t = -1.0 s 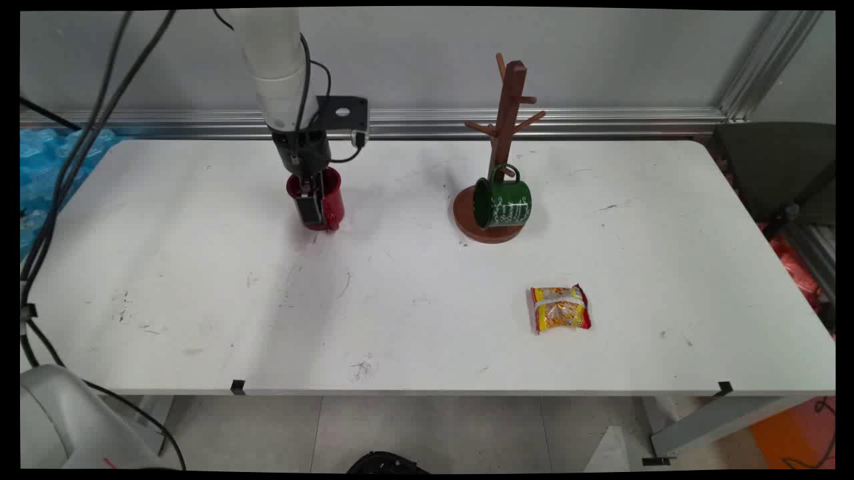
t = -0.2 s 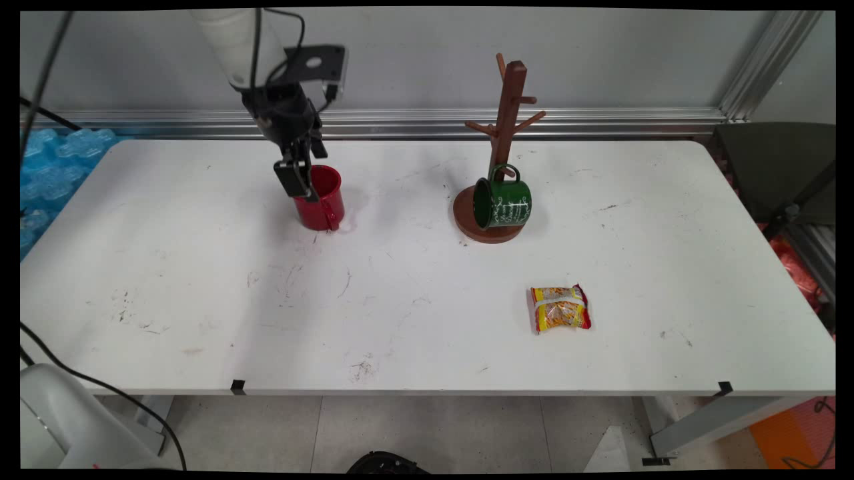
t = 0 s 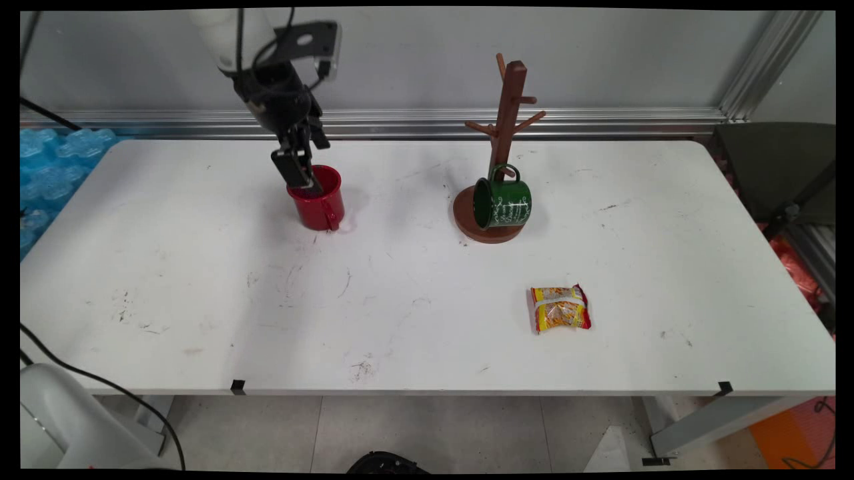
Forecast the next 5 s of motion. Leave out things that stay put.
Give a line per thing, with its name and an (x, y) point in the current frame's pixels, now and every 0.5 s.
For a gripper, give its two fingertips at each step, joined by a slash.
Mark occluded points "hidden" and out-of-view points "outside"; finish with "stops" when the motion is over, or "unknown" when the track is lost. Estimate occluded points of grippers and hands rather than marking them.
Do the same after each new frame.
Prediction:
black robot gripper: (312, 191)/(324, 147) (335, 176)/(337, 132) (372, 169)/(367, 134) (430, 177)/(421, 158) (470, 189)/(461, 172) (493, 200)/(485, 184) (507, 207)/(499, 189) (521, 208)/(510, 190) (514, 209)/(508, 201) (519, 209)/(513, 201) (524, 207)/(519, 199)

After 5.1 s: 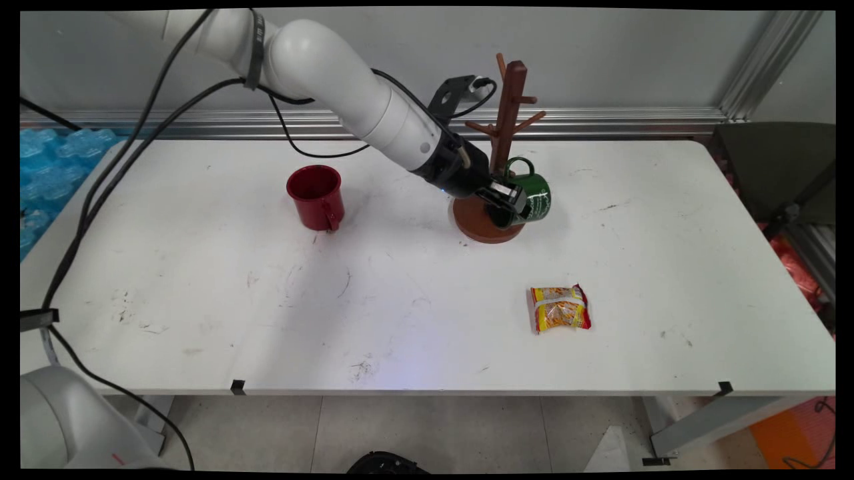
green patterned mug: (519, 197) (515, 203) (511, 210) (489, 214) (454, 217) (421, 212) (379, 208) (352, 217) (328, 227) (303, 238) (298, 247)
black robot gripper: (526, 207)/(520, 199) (520, 214)/(515, 205) (515, 222)/(510, 212) (489, 230)/(486, 218) (451, 237)/(448, 224) (415, 232)/(415, 219) (368, 228)/(369, 215) (342, 237)/(343, 224) (318, 248)/(321, 234) (295, 258)/(298, 245) (291, 267)/(294, 254)

